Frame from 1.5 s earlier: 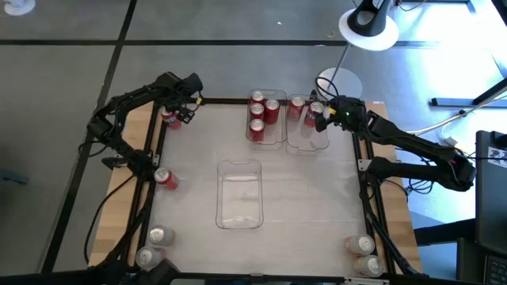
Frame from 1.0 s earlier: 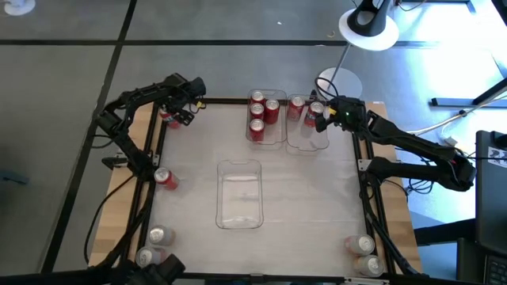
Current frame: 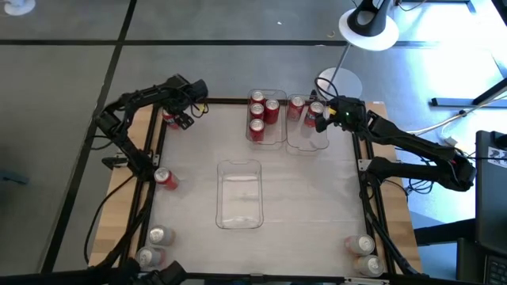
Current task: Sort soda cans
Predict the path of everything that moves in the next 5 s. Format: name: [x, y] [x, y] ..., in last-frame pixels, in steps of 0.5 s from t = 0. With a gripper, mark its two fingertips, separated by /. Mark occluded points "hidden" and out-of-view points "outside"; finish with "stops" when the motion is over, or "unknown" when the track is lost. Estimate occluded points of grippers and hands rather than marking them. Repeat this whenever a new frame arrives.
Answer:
red soda can: [171, 118] [171, 117] [172, 116] [172, 116] [172, 116] [171, 116] [171, 116] [170, 116] [187, 111] [223, 115] [255, 132]
robot's left gripper: [166, 109]/[175, 121] [165, 104]/[175, 116] [176, 100]/[183, 112] [181, 99]/[190, 116] [183, 101]/[190, 117] [172, 104]/[178, 120] [165, 105]/[171, 121] [165, 108]/[170, 120] [174, 97]/[179, 111] [206, 106]/[211, 121] [244, 120]/[247, 136]
robot's right gripper: [314, 112]/[330, 105] [314, 112]/[330, 105] [315, 114]/[330, 106] [315, 114]/[331, 106] [315, 115]/[330, 107] [313, 122]/[328, 114] [313, 122]/[327, 114] [313, 122]/[327, 114] [311, 123]/[325, 115] [304, 121]/[314, 111] [295, 133]/[298, 121]

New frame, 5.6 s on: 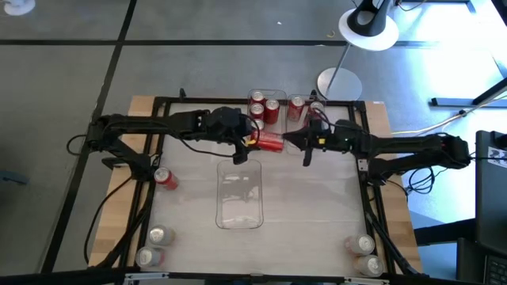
red soda can: [268, 141] [268, 144] [269, 144] [277, 143] [292, 124] [297, 125] [297, 135] [299, 139] stops
robot's left gripper: [256, 131]/[259, 147] [259, 130]/[261, 145] [265, 130]/[267, 145] [272, 128]/[274, 143] [284, 110]/[290, 123] [292, 111]/[297, 123] [295, 122]/[298, 134] [294, 129]/[298, 143] [299, 130]/[302, 146] [287, 120]/[291, 138] [235, 112]/[241, 131]
robot's right gripper: [283, 136]/[283, 135] [279, 142]/[279, 142] [279, 142]/[279, 142] [298, 127]/[298, 127] [316, 115]/[316, 115] [323, 114]/[323, 114] [323, 116]/[323, 116] [320, 118]/[320, 118] [318, 119]/[318, 119] [317, 120]/[317, 120] [312, 126]/[312, 126]

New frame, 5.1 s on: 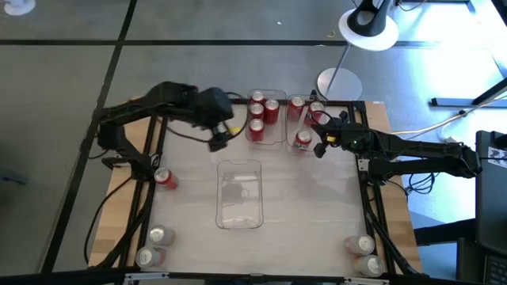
red soda can: [166, 179] [166, 179] [166, 179] [166, 179] [166, 179] [166, 179] hidden hidden [213, 160] [238, 157] [243, 153]
robot's left gripper: [224, 116]/[229, 136] [190, 133]/[196, 153] [169, 150]/[180, 164] [162, 159]/[176, 171] [158, 165]/[168, 180] [160, 170]/[169, 184] [163, 171]/[171, 185] [168, 170]/[175, 183] [201, 150]/[207, 165] [227, 146]/[231, 162] [230, 142]/[235, 158]
robot's right gripper: [312, 126]/[312, 126] [312, 126]/[312, 126] [312, 126]/[312, 126] [312, 126]/[312, 126] [311, 127]/[311, 127] [308, 129]/[308, 129] [307, 130]/[307, 130] [307, 129]/[307, 129] [304, 128]/[304, 128] [284, 161]/[284, 161] [265, 173]/[265, 173]

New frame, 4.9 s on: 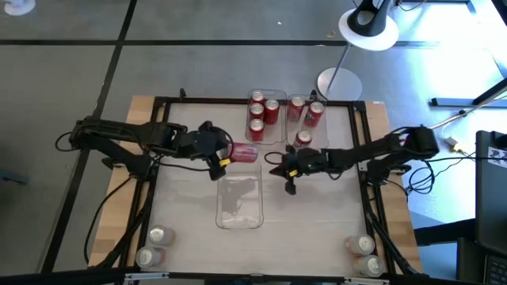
red soda can: [242, 153] [244, 153] [255, 158] [270, 164] [277, 171] [278, 174] stops
robot's left gripper: [230, 142]/[234, 158] [231, 142]/[236, 158] [244, 146]/[248, 162] [264, 153]/[267, 168] [272, 157]/[274, 173] [277, 160]/[278, 175] [280, 164]/[281, 178] [282, 164]/[283, 178] [282, 161]/[283, 180] [262, 150]/[263, 171] [256, 164]/[256, 184]
robot's right gripper: [270, 173]/[270, 173] [252, 168]/[252, 168] [285, 159]/[285, 159] [296, 161]/[297, 160] [292, 170]/[293, 164] [286, 175]/[288, 169] [291, 177]/[293, 171] [293, 176]/[294, 170] [292, 171]/[294, 163] [286, 165]/[292, 150] [281, 175]/[286, 159]

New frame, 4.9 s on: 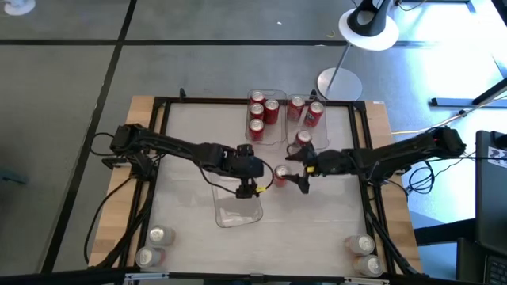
red soda can: [281, 177] [281, 177] [283, 176] [288, 160] [306, 117] [303, 118] [300, 119] stops
robot's right gripper: [282, 175]/[286, 159] [277, 178]/[282, 162] [276, 177]/[281, 164] [282, 163]/[288, 150] [299, 119]/[310, 108] [294, 113]/[305, 105] [293, 119]/[303, 112] [290, 121]/[301, 114] stops

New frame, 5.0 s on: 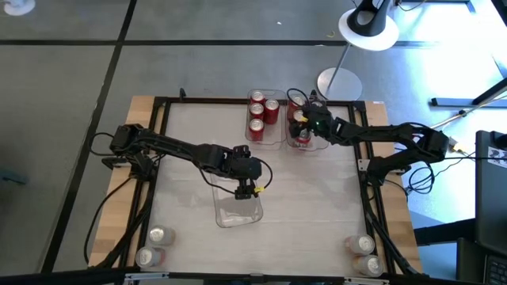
clear plastic tray: [236, 192] [236, 192] [236, 192] [233, 185] [227, 170] [219, 153] [217, 136] [218, 129] [219, 129] [222, 128] [224, 127]
robot's left gripper: [253, 164]/[254, 184] [248, 161]/[249, 181] [232, 180]/[232, 199] [230, 172]/[233, 189] [225, 150]/[232, 166] [223, 130]/[230, 145] [227, 113]/[239, 126] [226, 106]/[239, 117] [188, 103]/[202, 116] [176, 111]/[189, 124] [189, 124]/[201, 136]
robot's right gripper: [288, 122]/[302, 113] [295, 114]/[310, 104] [298, 123]/[309, 111] [296, 124]/[308, 112] [295, 125]/[307, 114] [295, 125]/[307, 114] [295, 125]/[307, 114] [294, 126]/[307, 115] stops

